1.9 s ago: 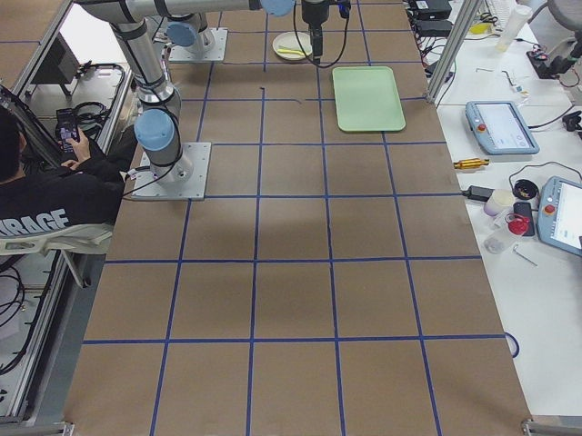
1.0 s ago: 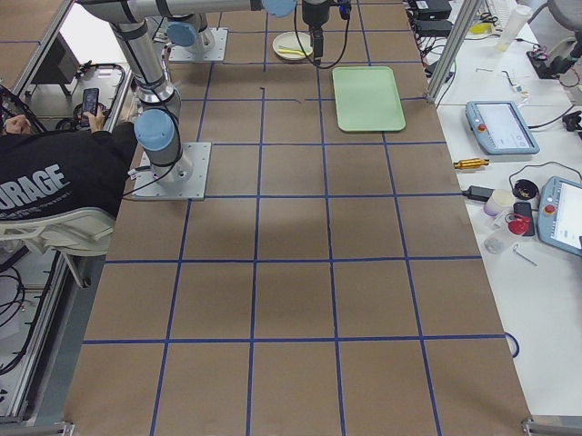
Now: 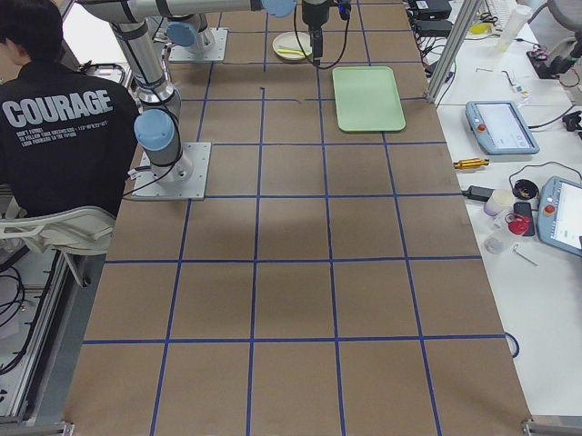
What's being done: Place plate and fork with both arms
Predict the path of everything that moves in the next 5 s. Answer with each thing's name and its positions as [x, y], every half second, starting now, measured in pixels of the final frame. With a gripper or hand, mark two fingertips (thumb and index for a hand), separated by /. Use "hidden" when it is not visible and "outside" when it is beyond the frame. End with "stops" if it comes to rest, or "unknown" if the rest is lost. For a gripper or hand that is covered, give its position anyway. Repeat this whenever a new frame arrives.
white round plate: [294, 45] [294, 45] [294, 45] [294, 45] [295, 45] [306, 45] [319, 50] [338, 66] [357, 83] [366, 91] [366, 91]
yellow fork: [292, 51] [292, 51] [292, 51] [292, 51] [294, 50] [304, 51] [318, 56] [337, 73] [356, 89] [365, 97] [365, 97]
pale green spoon: [291, 46] [291, 46] [291, 46] [291, 46] [293, 46] [303, 46] [316, 51] [335, 67] [354, 84] [363, 92] [363, 92]
right gripper: outside outside outside [297, 36]/[297, 32] [296, 36]/[296, 32] [306, 35]/[306, 32] [318, 40]/[318, 36] [336, 55]/[336, 51] [354, 71]/[354, 67] [359, 66]/[359, 61] [352, 40]/[352, 35]

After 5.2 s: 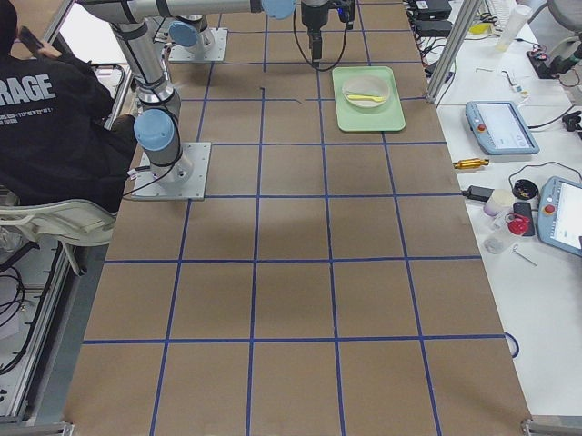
left gripper: [316, 68]/[316, 64] [316, 69]/[316, 64] [316, 69]/[316, 64] [333, 74]/[333, 70] [354, 81]/[354, 77] [359, 88]/[359, 83] [362, 95]/[362, 90] [365, 102]/[365, 96] stops
hand on the right: [39, 50]/[44, 42] outside outside outside outside outside outside outside [90, 131]/[96, 128] [79, 133]/[88, 126] [72, 135]/[82, 124]

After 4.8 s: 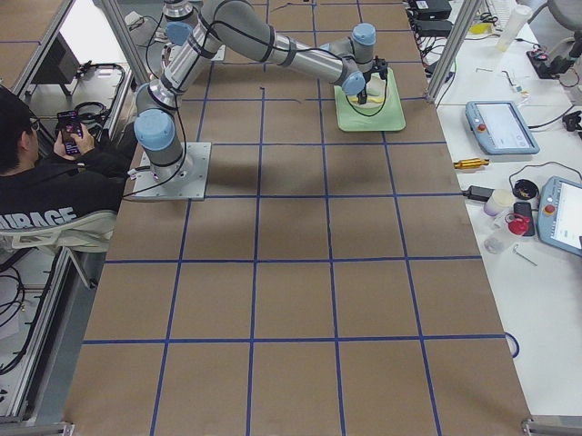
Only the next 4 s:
yellow fork: [365, 97] [367, 93] [368, 97] [368, 106] [368, 115] stops
left gripper: [362, 103]/[362, 98] [364, 98]/[364, 93] [364, 102]/[364, 97] [364, 110]/[364, 105] [363, 119]/[363, 113] [364, 113]/[363, 107] [358, 98]/[357, 93] [331, 85]/[331, 80] [314, 76]/[314, 72]
hand on the left: [60, 133]/[60, 139] [33, 133]/[32, 130] [21, 133]/[20, 126] [18, 133]/[17, 126] [16, 133]/[15, 126] [13, 133]/[13, 127] [13, 134]/[12, 128] [20, 137]/[12, 129] [25, 140]/[11, 130]

